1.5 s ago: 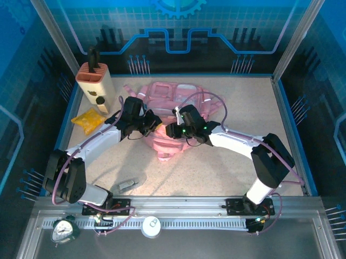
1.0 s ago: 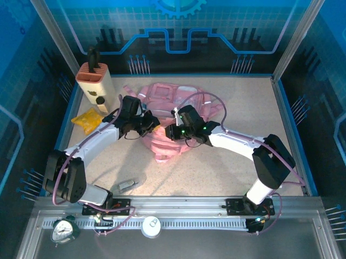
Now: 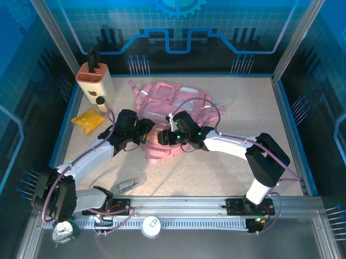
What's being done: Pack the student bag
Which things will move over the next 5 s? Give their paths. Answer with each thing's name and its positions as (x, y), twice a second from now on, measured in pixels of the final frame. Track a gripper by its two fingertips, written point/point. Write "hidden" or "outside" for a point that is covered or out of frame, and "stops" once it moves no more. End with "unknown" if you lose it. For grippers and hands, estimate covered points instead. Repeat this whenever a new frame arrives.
pink backpack: (172, 118) (172, 116) (172, 114) (171, 113) (172, 113) (172, 111) (172, 110) (172, 110) (172, 109) (173, 107) (175, 105)
robot's left gripper: (150, 133)/(154, 125) (149, 126)/(151, 123) (150, 122)/(150, 122) (150, 123)/(150, 123) (150, 123)/(150, 122) (155, 120)/(155, 120) (147, 124)/(150, 119) (152, 125)/(156, 119) (155, 122)/(158, 117) (159, 118)/(160, 117) (162, 113)/(162, 113)
robot's right gripper: (159, 138)/(166, 137) (157, 136)/(168, 134) (157, 132)/(167, 132) (156, 132)/(163, 131) (160, 133)/(172, 133) (156, 130)/(171, 133) (159, 125)/(174, 128) (159, 122)/(174, 124) (160, 120)/(173, 121) (162, 120)/(173, 119) (167, 126)/(175, 125)

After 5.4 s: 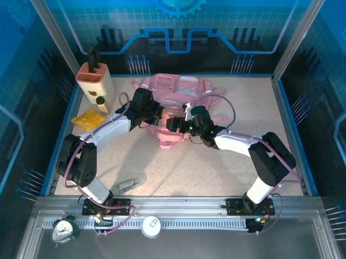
robot's left gripper: (164, 111)/(164, 111) (165, 112)/(165, 112) (165, 112)/(165, 111) (164, 113)/(164, 113) (164, 113)/(164, 113) (164, 113)/(164, 113) (164, 114)/(164, 114) (164, 114)/(164, 114) (164, 118)/(164, 118) (157, 117)/(157, 117) (154, 109)/(154, 109)
robot's right gripper: (167, 122)/(177, 122) (168, 119)/(180, 119) (168, 119)/(176, 119) (168, 122)/(174, 122) (168, 122)/(171, 122) (171, 122)/(172, 122) (174, 123)/(174, 123) (174, 123)/(174, 123) (177, 126)/(177, 126) (190, 130)/(190, 130) (186, 134)/(186, 134)

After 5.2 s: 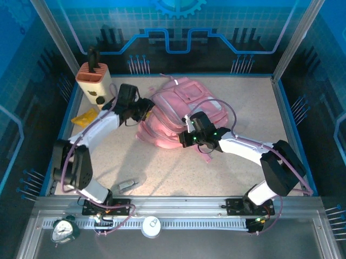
pink backpack: (181, 113) (182, 113) (178, 115) (176, 115) (175, 115) (174, 115) (173, 116) stops
robot's left gripper: (150, 113)/(154, 107) (166, 130)/(168, 127) (157, 125)/(158, 125) (154, 129)/(159, 124) (157, 129)/(169, 124) (156, 134)/(174, 129) (162, 138)/(181, 132) (157, 135)/(171, 129) (157, 133)/(164, 129) (159, 132)/(167, 128) (164, 131)/(167, 129)
robot's right gripper: (180, 138)/(181, 138) (180, 139)/(180, 139) (200, 133)/(200, 133) (190, 122)/(197, 123) (182, 122)/(188, 124) (183, 120)/(183, 120) (181, 120)/(181, 120) stops

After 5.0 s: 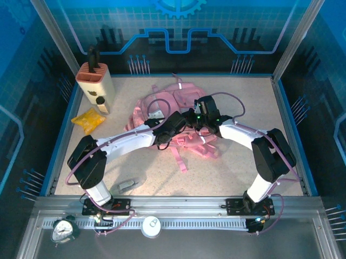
pink backpack: (171, 117) (171, 117) (171, 117) (171, 117) (175, 117) (177, 118) (179, 117) (182, 116) (185, 115) (187, 112) (187, 112)
robot's left gripper: (164, 131)/(167, 129) (160, 130)/(161, 130) (162, 135)/(170, 131) (162, 133)/(162, 133) (150, 128)/(150, 128) (177, 136)/(177, 136) (183, 135)/(183, 135) (175, 135)/(175, 135) (169, 129)/(169, 129) (166, 121)/(166, 121) (157, 122)/(165, 124)
robot's right gripper: (179, 119)/(180, 119) (180, 119)/(180, 119) (180, 120)/(180, 120) (179, 120)/(180, 120) (180, 121)/(180, 121) (190, 99)/(195, 102) (190, 125)/(198, 130) (190, 128)/(191, 128) (206, 114)/(206, 114) (211, 107)/(211, 107) (207, 110)/(213, 112)

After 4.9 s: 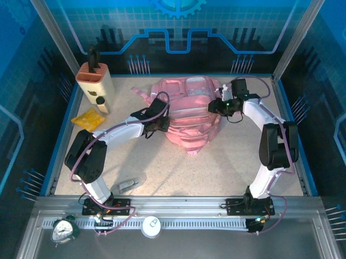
small gray translucent stationery case: (129, 185) (129, 185) (129, 185) (129, 185) (129, 185) (129, 185) (139, 167) (159, 146) (197, 131) (208, 128) (209, 129)
robot's left gripper: (161, 121)/(165, 122) (140, 130)/(153, 129) (116, 146)/(134, 137) (109, 151)/(126, 139) (109, 152)/(126, 141) (109, 152)/(126, 141) (110, 145)/(128, 134) (133, 123)/(151, 120) (160, 110)/(176, 118) (175, 110)/(186, 123) (178, 102)/(185, 110)
robot's right gripper: (208, 110)/(212, 111) (175, 132)/(188, 126) (148, 178)/(153, 161) (141, 191)/(141, 172) (136, 189)/(134, 174) (136, 188)/(134, 179) (142, 176)/(142, 168) (168, 149)/(172, 142) (204, 138)/(210, 134) (213, 136)/(219, 133) (213, 137)/(220, 135)

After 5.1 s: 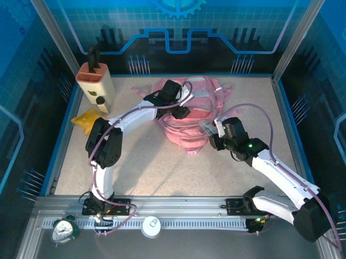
pink backpack: (188, 112) (184, 116) (181, 120) (181, 121) (181, 121) (181, 120) (181, 120) (181, 120) (182, 120) (193, 125) (199, 128)
small gray translucent stationery case: (209, 129) (198, 123) (188, 117) (186, 116) hidden hidden hidden hidden hidden hidden hidden
robot's left gripper: (179, 103)/(186, 111) (184, 109)/(184, 109) (178, 113)/(178, 113) (177, 113)/(178, 113) (176, 111)/(180, 115) (148, 115)/(157, 113) (153, 128)/(160, 122) (156, 120)/(163, 115) (162, 120)/(163, 120) (178, 127)/(178, 127) (186, 131)/(186, 131)
robot's right gripper: (212, 137)/(219, 134) (201, 128)/(207, 124) (192, 122)/(201, 113) (199, 122)/(204, 119) (194, 115)/(200, 112) (197, 129)/(209, 125) (188, 139)/(201, 137) (190, 141)/(203, 139) (190, 142)/(205, 141) (186, 139)/(200, 140) (189, 146)/(198, 148)

